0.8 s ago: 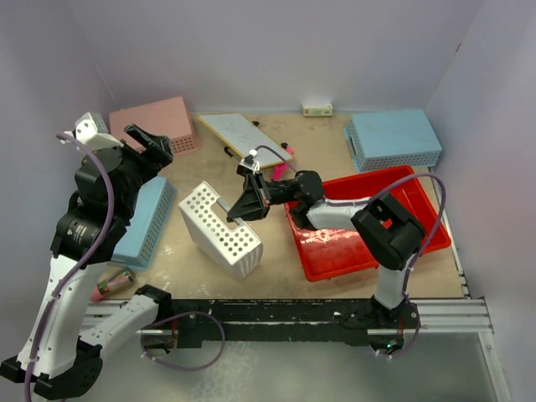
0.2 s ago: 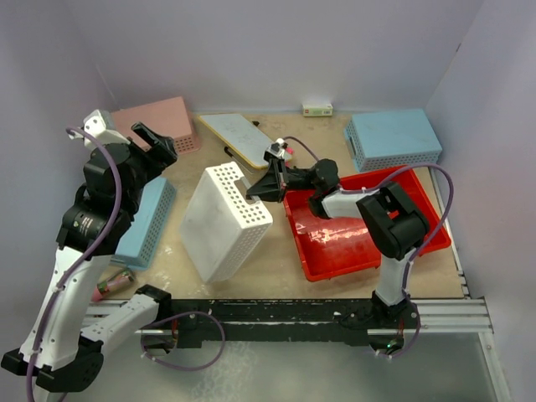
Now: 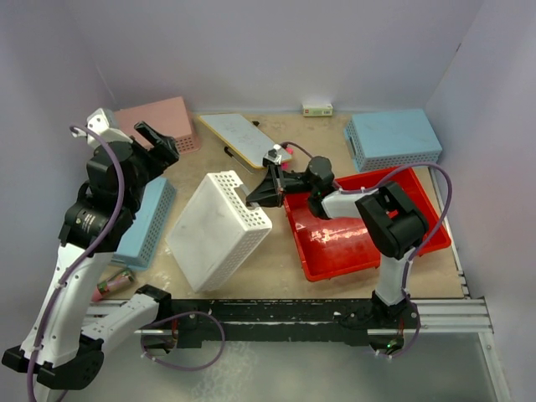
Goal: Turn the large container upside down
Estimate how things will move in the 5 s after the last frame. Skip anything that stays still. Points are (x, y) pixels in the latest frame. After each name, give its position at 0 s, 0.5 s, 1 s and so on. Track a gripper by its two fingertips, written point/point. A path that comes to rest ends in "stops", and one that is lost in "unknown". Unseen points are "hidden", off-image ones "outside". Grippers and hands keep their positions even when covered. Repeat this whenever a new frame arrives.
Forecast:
white perforated basket: (219, 231) (212, 239) (217, 243) (219, 245) (214, 239) (196, 227) (192, 224) stops
large red tub: (365, 223) (365, 223) (363, 223) (363, 223) (363, 223) (363, 223) (364, 223) (362, 223) (335, 213) (310, 202) (293, 193)
robot's left gripper: (146, 155)/(172, 139) (154, 158)/(180, 144) (168, 174)/(197, 168) (238, 220)/(263, 235) (242, 223)/(263, 234) (205, 193)/(229, 193) (208, 172)/(234, 167) (198, 161)/(225, 154) (187, 162)/(216, 154) (150, 158)/(178, 145) (148, 160)/(175, 147)
robot's right gripper: (246, 203)/(246, 205) (243, 198)/(255, 201) (279, 194)/(306, 191) (329, 183)/(361, 187) (333, 186)/(364, 190) (332, 192)/(363, 193) (286, 233)/(313, 226) (295, 238)/(297, 237) (271, 201)/(274, 201) (257, 188)/(259, 188) (247, 171)/(249, 172)

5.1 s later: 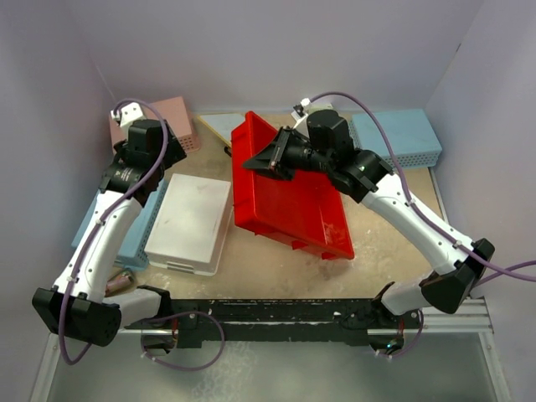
white perforated basket: (190, 224) (190, 224) (190, 224) (191, 224) (181, 223) stops
large red tub: (288, 191) (255, 184) (241, 185) (283, 183) (281, 193) (283, 204) (287, 220) (288, 223) (337, 232) (351, 234) (351, 234)
light blue perforated basket: (120, 219) (120, 219) (120, 219) (120, 219) (113, 217) (108, 215) stops
yellow-framed whiteboard: (245, 141) (242, 141) (240, 140) (239, 140) (236, 136) stops
robot's left gripper: (148, 161)/(174, 148) (144, 161)/(170, 147) (141, 160)/(168, 145) (142, 159)/(169, 145) (146, 159)/(173, 145) (185, 187)/(210, 178) (206, 204)/(231, 198) (213, 207)/(238, 203) (266, 220)/(290, 222) (233, 177)/(264, 177) (174, 174)/(206, 161)
robot's right gripper: (244, 166)/(246, 167) (233, 151)/(234, 153) (241, 145)/(241, 147) (306, 150)/(305, 152) (332, 182)/(332, 187) (347, 183)/(352, 190) (372, 175)/(385, 185) (372, 177)/(390, 190) (373, 176)/(393, 189) (370, 177)/(392, 189) (341, 183)/(362, 183)

